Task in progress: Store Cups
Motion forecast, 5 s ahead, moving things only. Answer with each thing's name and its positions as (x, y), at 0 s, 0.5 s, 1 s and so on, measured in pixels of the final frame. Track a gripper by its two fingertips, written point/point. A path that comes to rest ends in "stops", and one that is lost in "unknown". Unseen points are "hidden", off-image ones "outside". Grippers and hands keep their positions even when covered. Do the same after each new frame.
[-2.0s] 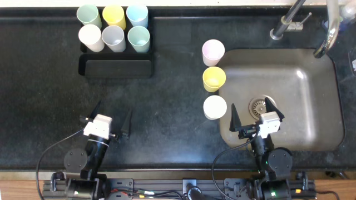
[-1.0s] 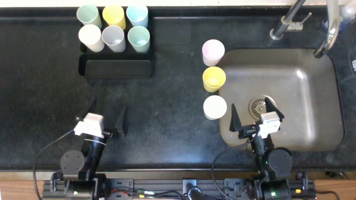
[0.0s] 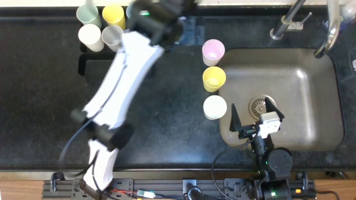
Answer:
pink cup: (213, 53) (213, 53) (213, 53) (211, 47) (163, 53) (115, 58) (86, 60) (88, 58) stops
robot's left gripper: (167, 36)/(198, 34) (186, 48)/(214, 46) (195, 51)/(208, 51) (200, 43)/(200, 43) (63, 20)/(63, 20) (69, 64)/(69, 64) (75, 61)/(76, 61) (78, 61)/(79, 61) (79, 62)/(80, 61) (74, 64)/(87, 60) (52, 44)/(84, 32)

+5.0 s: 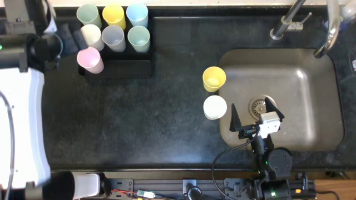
yellow cup: (214, 79) (214, 79) (214, 79) (214, 78) (163, 53) (103, 43) (109, 54) (112, 58) (111, 59) (113, 61) (113, 61)
robot's left gripper: (52, 44)/(84, 32) (156, 51)/(188, 48) (184, 77)/(211, 77) (205, 78)/(205, 78) (136, 45)/(136, 45) (101, 58)/(101, 57) (107, 68)/(107, 68) (111, 69)/(111, 69) (111, 70)/(111, 69) (111, 73)/(113, 64) (83, 57)/(88, 23)

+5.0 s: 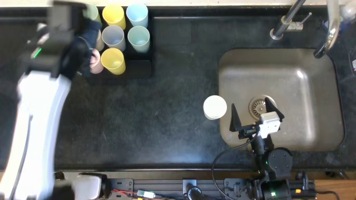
white cup: (215, 107) (215, 107) (215, 107) (215, 107) (215, 107) (215, 107) (215, 107) (215, 107) (215, 107) (215, 107) (199, 87)
robot's left gripper: (83, 57)/(88, 23) (35, 43)/(73, 37) (65, 93)/(100, 96) (89, 100)/(118, 103) stops
robot's right gripper: (235, 105)/(267, 99) (235, 105)/(267, 99) (235, 105)/(267, 99) (235, 105)/(267, 99) (235, 105)/(267, 99) (235, 105)/(267, 99) (236, 104)/(267, 99) (234, 97)/(266, 89) (223, 109)/(251, 106) (219, 110)/(242, 106) (222, 105)/(223, 105)

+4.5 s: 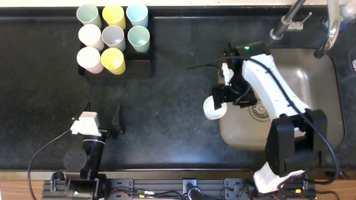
white cup: (215, 107) (199, 87) (183, 66) (146, 45) (140, 56) (140, 60) (141, 61) (139, 60) stops
robot's right gripper: (219, 110)/(242, 106) (222, 105)/(223, 105) (200, 72)/(201, 72) (158, 46)/(159, 46) (152, 57)/(152, 57) (153, 61)/(154, 61) (154, 61)/(155, 61) (150, 62)/(157, 60) (163, 39)/(195, 25) (241, 82)/(280, 76) (255, 110)/(290, 110)

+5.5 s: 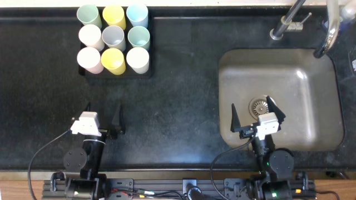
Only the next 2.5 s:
robot's right gripper: (235, 105)/(268, 98) (242, 102)/(274, 100) stops

